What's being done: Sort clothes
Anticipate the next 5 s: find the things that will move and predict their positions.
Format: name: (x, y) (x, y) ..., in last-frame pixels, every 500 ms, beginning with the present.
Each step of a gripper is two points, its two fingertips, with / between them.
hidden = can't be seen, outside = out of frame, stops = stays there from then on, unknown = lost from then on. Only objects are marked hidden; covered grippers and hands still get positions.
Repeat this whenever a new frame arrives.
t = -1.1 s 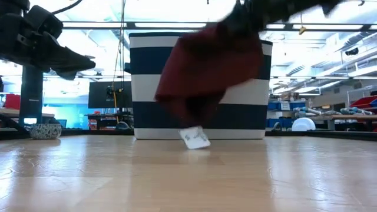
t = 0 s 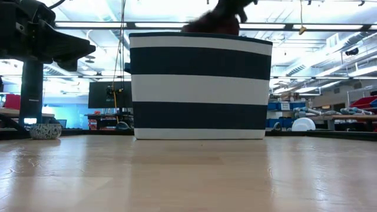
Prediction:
robot's right gripper: (207, 16)/(208, 17) (202, 30)/(207, 35) (225, 5)/(230, 14) outside/(256, 9) (264, 62)/(264, 70) (278, 78)/(276, 86) (296, 81)/(291, 90) (308, 88)/(303, 97) (304, 86)/(299, 94) (300, 77)/(295, 86) (300, 77)/(295, 86)

